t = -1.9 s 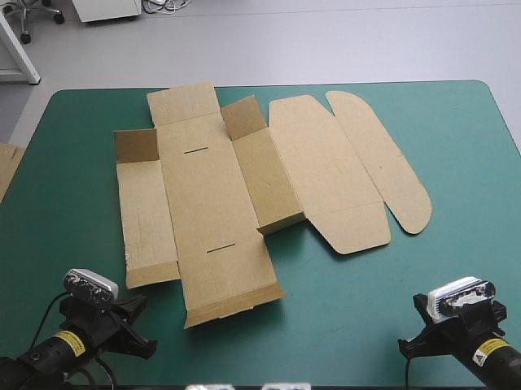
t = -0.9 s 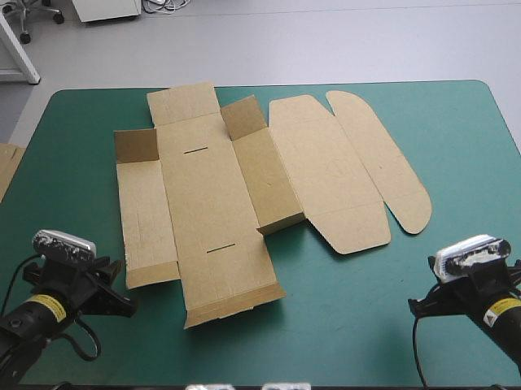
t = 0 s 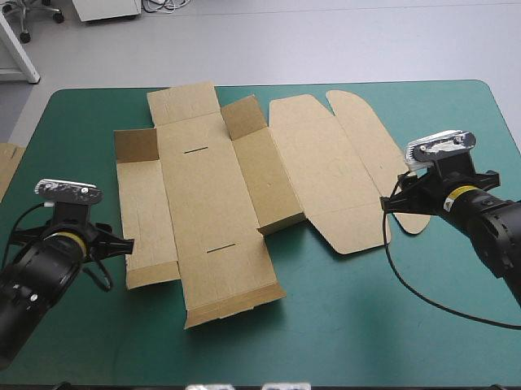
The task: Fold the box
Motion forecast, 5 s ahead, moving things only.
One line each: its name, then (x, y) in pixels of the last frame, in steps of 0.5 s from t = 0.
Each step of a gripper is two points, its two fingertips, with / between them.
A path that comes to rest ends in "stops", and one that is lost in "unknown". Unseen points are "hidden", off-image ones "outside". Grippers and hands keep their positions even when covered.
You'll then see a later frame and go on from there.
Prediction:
brown cardboard box: (262, 192) (262, 192) (262, 192) (262, 192) (262, 192) (263, 192) (262, 190) (249, 165) (255, 172) (265, 181) (293, 207)
left gripper: (54, 225)/(107, 227) (65, 216)/(90, 234) (109, 225)/(100, 235) (125, 238)/(111, 249) (136, 243)/(122, 257) (153, 237)/(145, 247) (154, 237)/(151, 241) (140, 171)/(138, 175) (162, 137)/(160, 140) (188, 107)/(186, 111) (234, 113)/(234, 117)
right gripper: (399, 180)/(440, 174) (385, 183)/(424, 174) (372, 187)/(410, 175) (368, 191)/(405, 178) (366, 193)/(403, 180) (366, 193)/(403, 180) (367, 192)/(403, 179) (373, 172)/(408, 162) (374, 170)/(410, 160) (376, 167)/(412, 157) (425, 158)/(462, 152)

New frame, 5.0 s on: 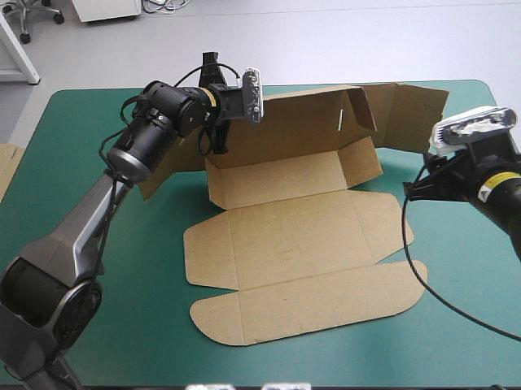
brown cardboard box: (293, 207) (306, 213) (310, 223) (313, 232) (316, 239) (316, 239) (316, 239) (315, 240) (312, 240) (311, 240) (308, 244)
left gripper: (234, 113)/(234, 117) (255, 122)/(255, 126) (259, 138)/(259, 142) (263, 154)/(263, 159) (265, 165)/(265, 170) stops
right gripper: (425, 158)/(462, 152) (485, 164)/(518, 158) (486, 162)/(518, 158) (485, 160)/(517, 157) (483, 148)/(512, 147) (478, 118)/(500, 120) (455, 101)/(468, 106) (435, 115)/(441, 120) (425, 121)/(429, 125) (413, 116)/(415, 119) (406, 125)/(408, 129)

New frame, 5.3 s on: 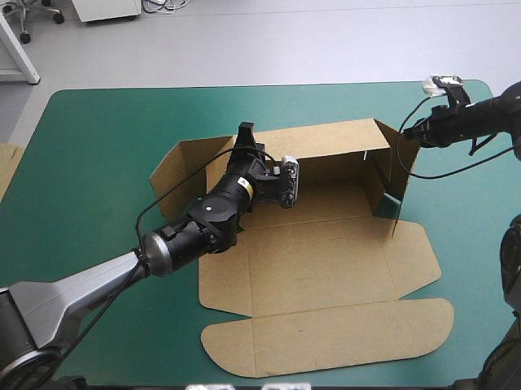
left gripper: (263, 165)/(263, 170) (263, 165)/(263, 170) (263, 165)/(263, 170) (263, 165)/(263, 170) (263, 165)/(263, 170) (263, 165)/(263, 170) (262, 164)/(262, 169) (261, 161)/(261, 169) (286, 145)/(285, 196) (265, 154)/(278, 193) (125, 117)/(166, 129)
right gripper: (404, 132)/(405, 136) (395, 170)/(396, 174) (389, 180)/(390, 184) (379, 181)/(381, 186) (370, 183)/(372, 187) (363, 185)/(365, 190) (360, 180)/(369, 180) (365, 176)/(372, 175) (361, 178)/(367, 176) stops

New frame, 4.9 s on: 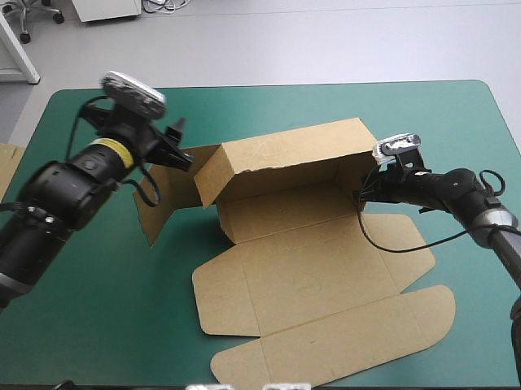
brown cardboard box: (301, 252) (304, 253) (310, 257) (319, 263) (324, 265) (323, 261) (323, 261) (322, 261) (317, 254) (316, 241) (313, 223)
left gripper: (135, 108)/(183, 120) (89, 146)/(109, 158) (74, 166)/(82, 179) (77, 177)/(86, 188) (80, 179)/(88, 190) (83, 177)/(91, 189) (86, 177)/(93, 188) (89, 178)/(96, 188) (92, 178)/(99, 189) (95, 178)/(101, 189) (100, 180)/(105, 189)
right gripper: (362, 179)/(368, 177) (363, 183)/(369, 181) (372, 185)/(378, 184) (385, 187)/(393, 186) (386, 193)/(394, 192) (372, 175)/(382, 177) (375, 178)/(384, 180) (381, 186)/(389, 187) (381, 182)/(389, 182) (367, 165)/(377, 167) (361, 137)/(373, 142)

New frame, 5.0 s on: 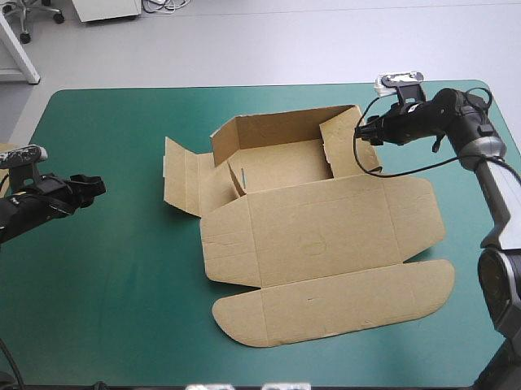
brown cardboard box: (313, 223) (313, 223) (313, 224) (315, 230) (318, 232) (322, 213) (324, 186) (311, 175) (303, 168) (310, 173) (316, 176)
left gripper: (100, 180)/(105, 189) (101, 180)/(106, 190) (103, 181)/(107, 191) (103, 181)/(107, 191) (103, 181)/(107, 191) (103, 183)/(108, 193) (110, 185)/(115, 194) (128, 182)/(131, 188) (146, 173)/(148, 178) (162, 151)/(164, 155) (179, 130)/(180, 134)
right gripper: (361, 136)/(373, 142) (363, 138)/(382, 147) (354, 153)/(368, 157) (356, 156)/(367, 156) (359, 158)/(368, 154) (372, 143)/(378, 140) (387, 113)/(392, 111) (388, 100)/(393, 98) (389, 92)/(394, 90) (390, 98)/(394, 96) (390, 103)/(395, 100)

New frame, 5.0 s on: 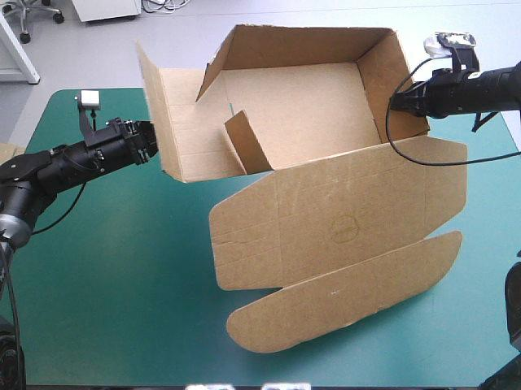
brown cardboard box: (316, 176) (324, 175) (328, 175) (333, 176) (335, 178) (336, 190) (336, 202) (326, 207) (314, 213) (298, 222) (289, 230)
left gripper: (177, 130)/(178, 135) (199, 125)/(200, 130) (209, 116)/(210, 122) (220, 108)/(221, 114) (233, 105)/(233, 111) (243, 118)/(243, 125) (253, 132)/(253, 138) (245, 143)/(238, 148) (236, 153)/(224, 156) (230, 157)/(218, 158) (227, 161)/(218, 162)
right gripper: (390, 103)/(395, 101) (392, 100)/(396, 98) (393, 100)/(398, 98) (394, 101)/(399, 98) (395, 102)/(400, 99) (389, 110)/(394, 107) (383, 118)/(389, 115) (372, 124)/(378, 122) (361, 132)/(367, 131) (350, 149)/(356, 147) (342, 160)/(348, 159)

